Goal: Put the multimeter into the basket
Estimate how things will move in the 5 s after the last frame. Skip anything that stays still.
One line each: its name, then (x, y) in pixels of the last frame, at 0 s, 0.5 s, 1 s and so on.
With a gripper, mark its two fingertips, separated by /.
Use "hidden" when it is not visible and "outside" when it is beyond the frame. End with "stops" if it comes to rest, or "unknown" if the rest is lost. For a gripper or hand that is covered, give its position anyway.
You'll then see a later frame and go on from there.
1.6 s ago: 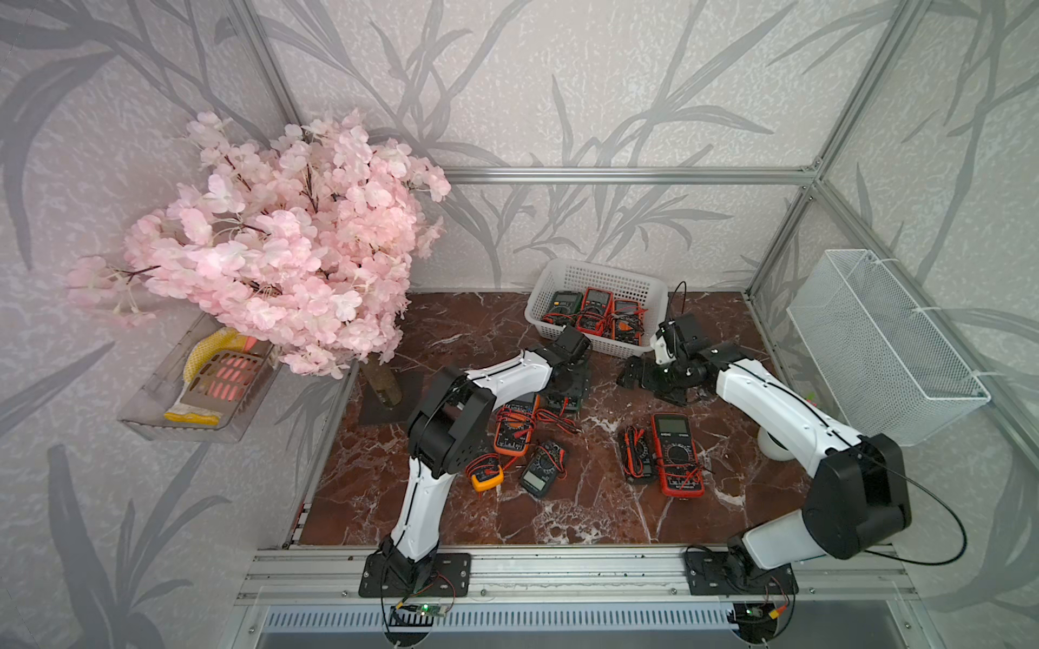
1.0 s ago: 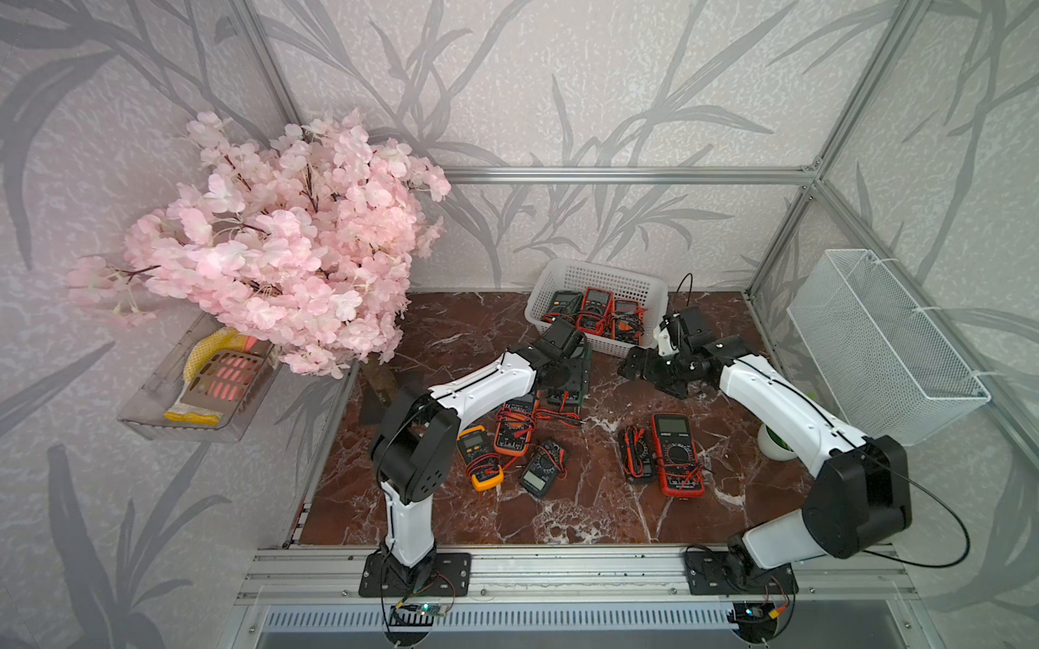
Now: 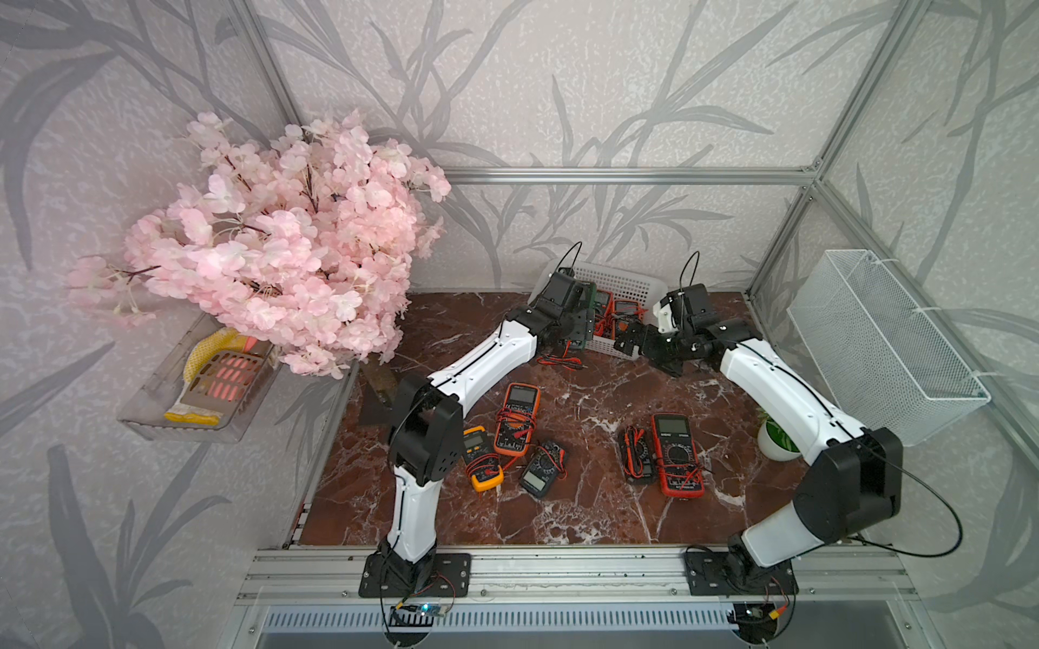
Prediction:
dark green multimeter: (578, 315) (572, 305) stops
left gripper: (563, 316)/(593, 321) (557, 304)/(586, 309) (552, 294)/(581, 299) (552, 296)/(581, 301) (551, 300)/(580, 305) (550, 302)/(580, 307) (549, 302)/(583, 308) (549, 294)/(584, 300) (542, 317)/(578, 323) (532, 343)/(566, 348) (542, 304)/(574, 311)
right gripper: (615, 347)/(627, 328) (614, 349)/(627, 330) (614, 351)/(627, 331) (616, 353)/(628, 334) (620, 354)/(631, 334) (623, 354)/(635, 334) (627, 357)/(638, 337) (640, 370)/(653, 350) (651, 397)/(671, 381) (660, 414)/(686, 407) (662, 410)/(690, 406)

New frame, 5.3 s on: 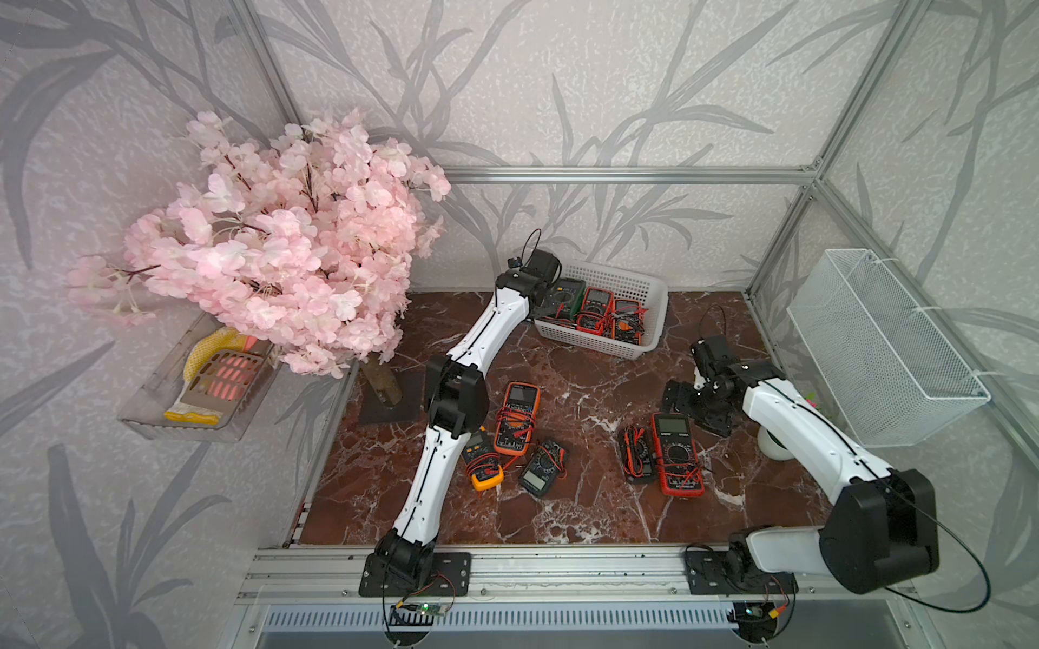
dark green multimeter: (565, 302) (565, 302) (558, 310) (552, 316) stops
large red multimeter: (677, 454) (677, 454) (677, 454) (677, 454) (677, 454) (677, 454) (677, 454) (677, 454) (678, 441) (676, 428) (674, 423)
left gripper: (537, 302)/(562, 310) (531, 310)/(547, 315) (526, 323)/(543, 328) (522, 333)/(542, 337) (522, 328)/(550, 333) (523, 325)/(557, 331) (524, 335)/(557, 340) stops
right gripper: (662, 407)/(690, 404) (662, 407)/(690, 404) (663, 413)/(692, 411) (664, 422)/(694, 420) (661, 430)/(696, 429) (656, 433)/(696, 433) (653, 435)/(696, 435) (654, 434)/(695, 434) (657, 419)/(697, 419) (655, 408)/(696, 410) (653, 406)/(694, 409)

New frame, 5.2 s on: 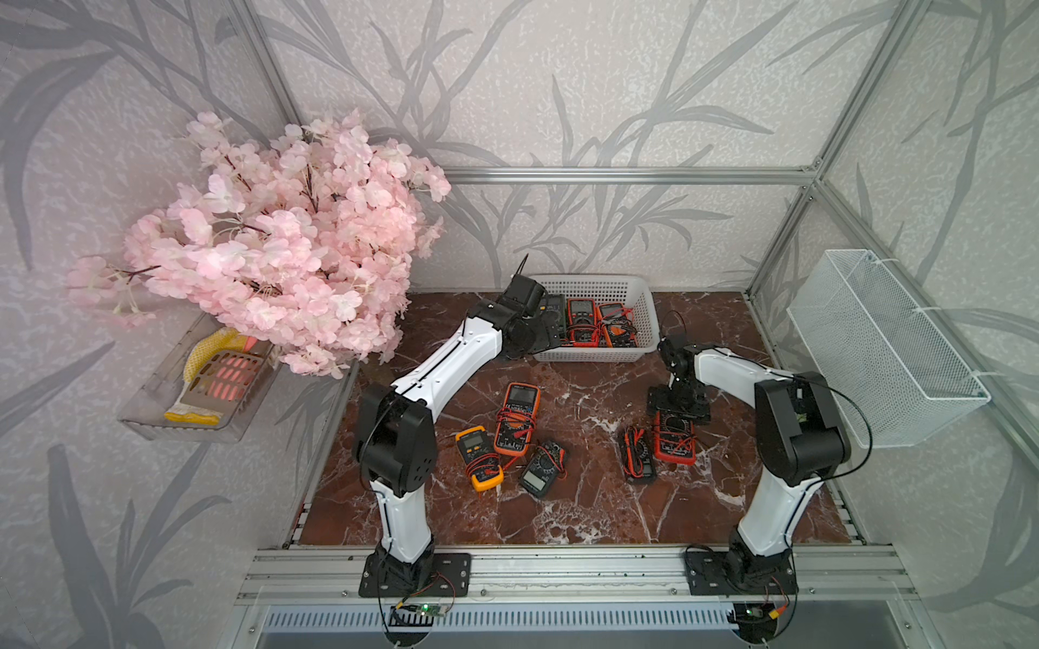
large red multimeter: (674, 423) (674, 420) (675, 385) (664, 336) (640, 305) (632, 302) (624, 312) stops
left gripper: (524, 341)/(558, 346) (524, 334)/(558, 339) (526, 334)/(560, 339) (529, 346)/(563, 350) (526, 355)/(560, 359) (524, 357)/(560, 360) (523, 357)/(558, 360) (520, 360)/(556, 363) (514, 370)/(549, 374) (505, 386)/(540, 389) (504, 392)/(539, 397)
right gripper: (653, 407)/(693, 410) (653, 401)/(693, 406) (656, 363)/(696, 370) (646, 320)/(685, 326) (625, 295)/(659, 299) (615, 292)/(648, 294) (607, 306)/(641, 308) (606, 309)/(641, 310) (608, 309)/(644, 308) (610, 323)/(640, 320) (591, 378)/(611, 367)

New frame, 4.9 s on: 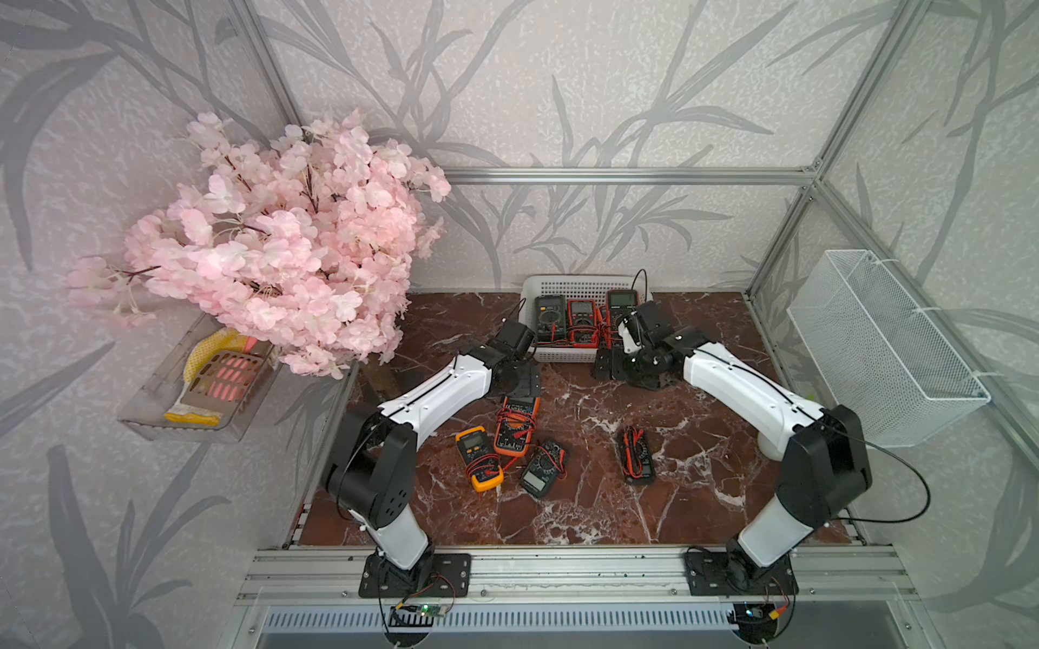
orange multimeter: (516, 420) (516, 420) (516, 421) (517, 421) (519, 415) (523, 401) (524, 397) (524, 397) (523, 400) (531, 373) (545, 344)
left gripper: (503, 391)/(539, 396) (505, 398)/(541, 402) (505, 403)/(542, 410) (505, 407)/(539, 413) (506, 402)/(539, 408) (508, 387)/(544, 390) (509, 384)/(545, 387) (509, 384)/(545, 387) (506, 384)/(542, 387) (515, 357)/(549, 359) (528, 329)/(562, 331)
right gripper: (594, 375)/(615, 365) (580, 391)/(596, 376) (580, 392)/(596, 376) (583, 391)/(598, 375) (587, 390)/(601, 374) (596, 379)/(609, 361) (601, 368)/(614, 352) (606, 360)/(619, 343) stops

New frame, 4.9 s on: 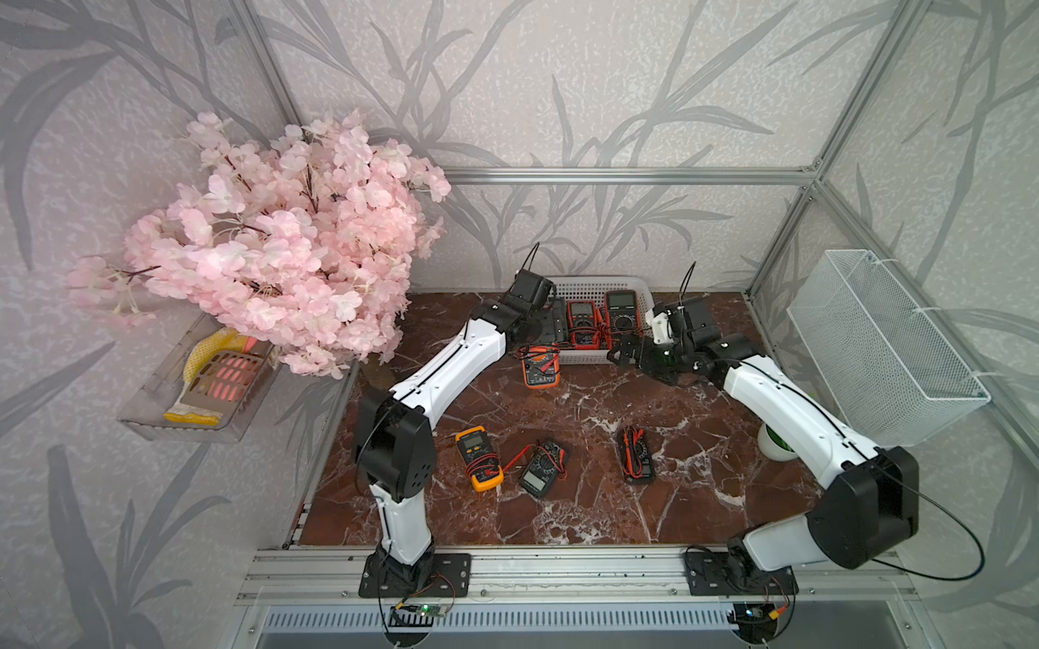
orange multimeter: (539, 352) (560, 322) (577, 312) (587, 313) stops
left gripper: (523, 336)/(557, 337) (544, 310)/(578, 313) (562, 302)/(593, 305) (574, 306)/(603, 311) (575, 309)/(604, 314) (570, 308)/(607, 313) (562, 311)/(598, 318) (541, 344)/(576, 350) (523, 379)/(557, 384) (514, 394)/(548, 398) (510, 393)/(542, 393)
right gripper: (607, 359)/(620, 342) (615, 356)/(628, 338) (627, 357)/(640, 340) (632, 359)/(645, 343) (633, 361)/(646, 345) (633, 362)/(646, 346) (636, 378)/(649, 361) (628, 401)/(644, 387) (618, 426)/(641, 418) (615, 444)/(645, 441) (614, 444)/(646, 442)

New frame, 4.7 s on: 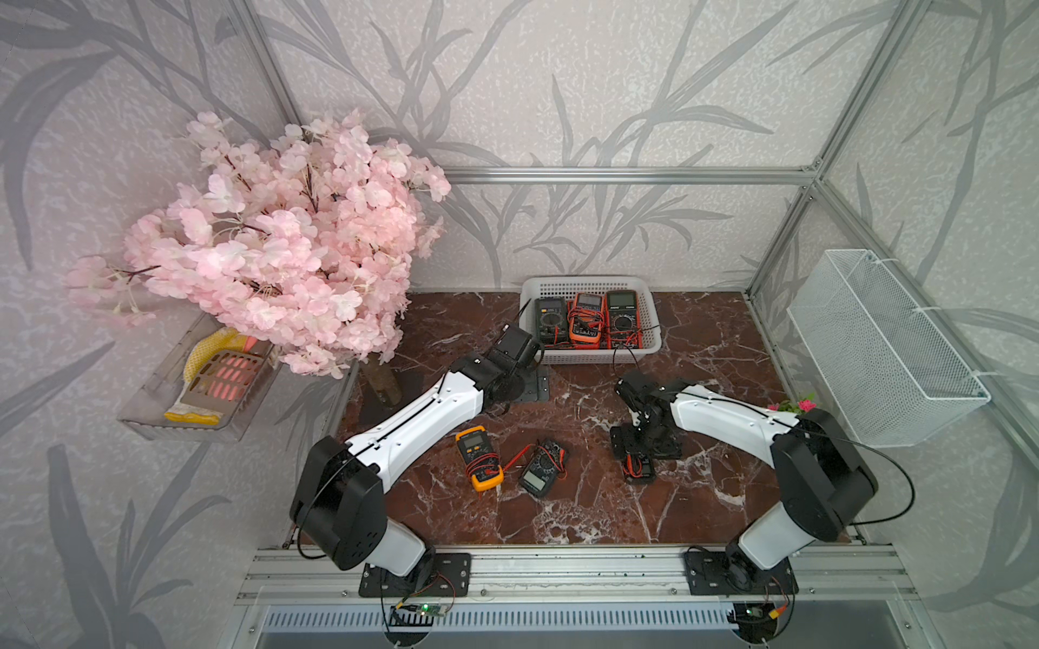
small black multimeter with red leads: (635, 454) (631, 445) (627, 436) (614, 399) (587, 346) (566, 307) (560, 304) (549, 309) stops
left gripper: (513, 394)/(547, 398) (508, 392)/(539, 390) (503, 389)/(530, 382) (500, 385)/(526, 376) (503, 378)/(529, 368) (503, 379)/(529, 370) (503, 381)/(529, 371) (503, 381)/(529, 372) (503, 381)/(529, 373) (502, 394)/(529, 385) (511, 427)/(540, 422)
right gripper: (615, 449)/(648, 448) (613, 440)/(645, 439) (611, 431)/(642, 429) (599, 394)/(629, 393) (573, 342)/(603, 341) (555, 304)/(581, 303) (549, 302)/(575, 300) (537, 308)/(564, 306) (536, 305)/(566, 303) (548, 305)/(577, 304) (573, 338)/(596, 330)

